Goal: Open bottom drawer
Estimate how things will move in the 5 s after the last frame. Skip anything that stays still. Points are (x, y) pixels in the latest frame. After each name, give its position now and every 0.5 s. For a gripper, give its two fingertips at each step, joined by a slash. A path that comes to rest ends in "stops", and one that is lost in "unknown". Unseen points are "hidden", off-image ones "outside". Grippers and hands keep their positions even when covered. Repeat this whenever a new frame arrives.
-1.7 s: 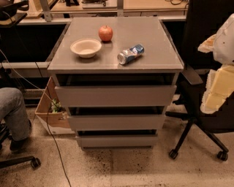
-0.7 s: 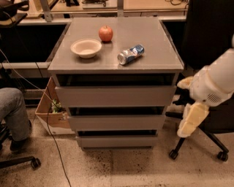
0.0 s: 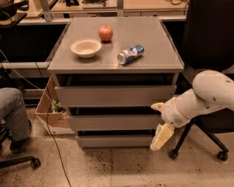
white gripper with yellow fingers: (152, 107)/(153, 149) (147, 111)/(147, 152) (139, 117)/(139, 156) (129, 125)/(129, 160) (123, 132)/(123, 165) (121, 137)/(120, 168) (124, 138)/(121, 168) (128, 139)/(122, 167) (132, 140)/(124, 166) (136, 137)/(125, 162) (137, 132)/(126, 155)

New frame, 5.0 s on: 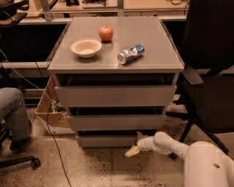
grey cabinet drawer: (117, 126) (117, 126) (117, 126) (116, 127) (116, 129) (116, 131) (117, 130) (117, 134) (117, 137) (117, 140) (117, 146)
white gripper with yellow fingers: (137, 132)/(126, 155) (140, 131)/(128, 152) (141, 131)/(128, 152) (138, 132)/(129, 147) (135, 136)/(130, 146) (133, 138)/(130, 147) (135, 136)/(128, 148) (134, 140)/(126, 163) (132, 144)/(124, 170) (127, 149)/(121, 170) (123, 160)/(121, 171)

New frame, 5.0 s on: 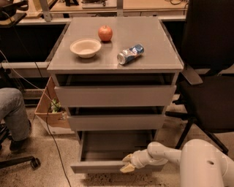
grey cabinet drawer: (117, 146) (117, 147) (117, 148) (117, 148) (117, 148) (117, 148) (117, 148) (117, 148) (117, 148) (117, 149) (117, 151)
white gripper with yellow fingers: (123, 160)/(121, 171) (124, 158)/(122, 181) (126, 155)/(124, 183) (130, 151)/(127, 179) (131, 148)/(128, 168) (130, 149)/(128, 157) (129, 150)/(128, 154) (127, 152)/(127, 154) (125, 156)/(125, 157) (123, 159)/(123, 161) (120, 163)/(120, 165)

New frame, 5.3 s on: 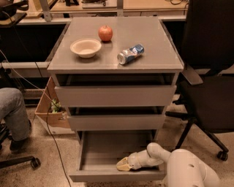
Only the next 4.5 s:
grey cabinet drawer: (117, 152) (118, 154) (118, 156) (118, 157) stops
white gripper with yellow fingers: (117, 165)/(117, 168) (114, 168)/(115, 171) (112, 170)/(112, 174) (112, 171)/(112, 175) (113, 173)/(113, 177) (115, 172)/(115, 176) (122, 171)/(122, 174) (133, 163)/(133, 165) (142, 155)/(142, 157) (149, 148)/(149, 150)

